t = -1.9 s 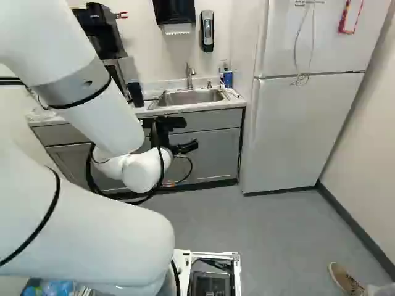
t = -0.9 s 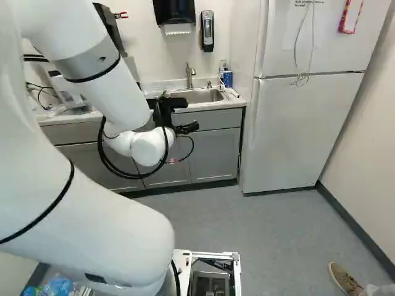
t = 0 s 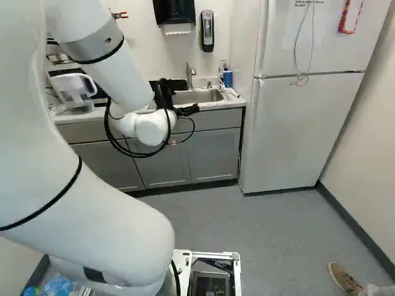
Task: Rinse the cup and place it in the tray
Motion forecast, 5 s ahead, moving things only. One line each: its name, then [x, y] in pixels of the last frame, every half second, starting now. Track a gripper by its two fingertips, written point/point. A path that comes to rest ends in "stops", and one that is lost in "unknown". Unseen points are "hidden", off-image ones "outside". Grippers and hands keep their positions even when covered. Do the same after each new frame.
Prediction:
black robot gripper: [159, 107]/[197, 105] [158, 100]/[197, 99] [158, 95]/[197, 94] [157, 90]/[197, 89] [156, 84]/[197, 83] [156, 79]/[197, 78] [155, 74]/[197, 73] [154, 69]/[197, 68] [154, 64]/[197, 64] [153, 60]/[196, 59] [153, 60]/[196, 59]

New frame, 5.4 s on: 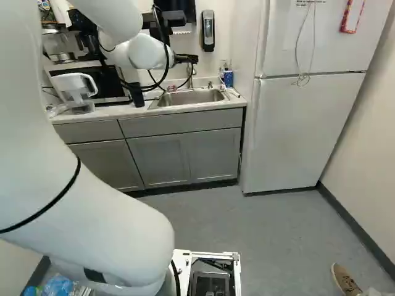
dark blue cup: [136, 94] [134, 95] [133, 96] [136, 96] [142, 95] [149, 96] [149, 98] [149, 101] [140, 103] [141, 104] [137, 105]
metal faucet handle: [188, 66] [187, 66] [188, 66] [194, 66] [202, 65] [213, 65] [217, 66] [222, 67] stops

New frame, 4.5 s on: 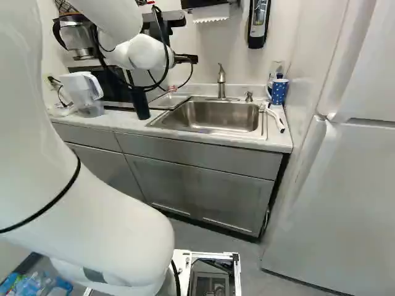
black robot gripper: [153, 60]/[196, 59] [153, 60]/[196, 59] [153, 60]/[196, 59] [153, 60]/[197, 59] [159, 61]/[200, 61] [167, 63]/[205, 63] [175, 65]/[210, 66] [182, 65]/[215, 67] [188, 66]/[219, 68] [190, 65]/[220, 68] [191, 63]/[221, 65]

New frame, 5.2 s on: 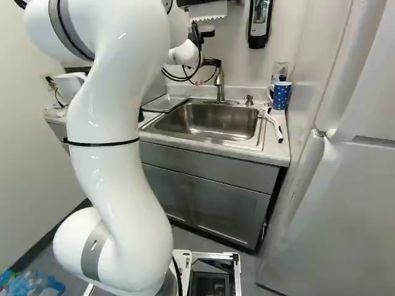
black robot gripper: [191, 62]/[221, 64] [193, 58]/[222, 59] [191, 58]/[221, 59] [184, 59]/[215, 60] [174, 60]/[207, 62] [164, 66]/[199, 69] [160, 75]/[197, 79] [162, 85]/[200, 89] [166, 95]/[205, 100] [175, 102]/[215, 106] [183, 103]/[222, 107]

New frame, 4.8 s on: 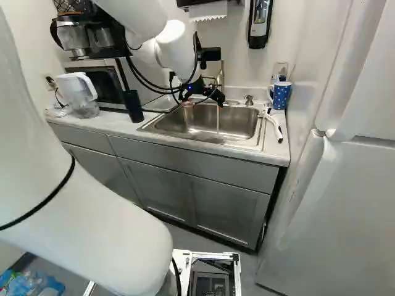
black robot gripper: [182, 102]/[222, 107] [183, 103]/[223, 108] [176, 104]/[215, 108] [168, 104]/[207, 108] [157, 104]/[197, 107] [148, 104]/[186, 106] [138, 107]/[177, 108] [129, 108]/[167, 108] [123, 110]/[157, 107] [119, 111]/[152, 106] [121, 112]/[153, 108]

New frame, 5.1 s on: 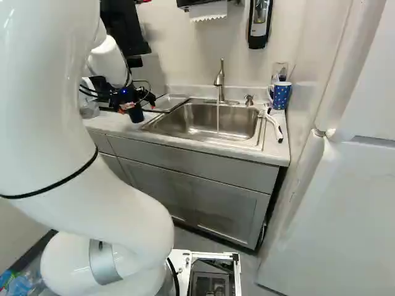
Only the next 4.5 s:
dark blue cup: [133, 106] [133, 106] [133, 106] [133, 106] [133, 106] [133, 106] [133, 106] [133, 106] [134, 105] [136, 97]
black robot gripper: [121, 113]/[153, 108] [120, 114]/[152, 110] [120, 112]/[151, 108] [120, 109]/[152, 106] [120, 105]/[151, 104] [120, 103]/[151, 103] [120, 103]/[150, 103] [124, 104]/[145, 104] [125, 102]/[143, 102] [128, 94]/[146, 94]

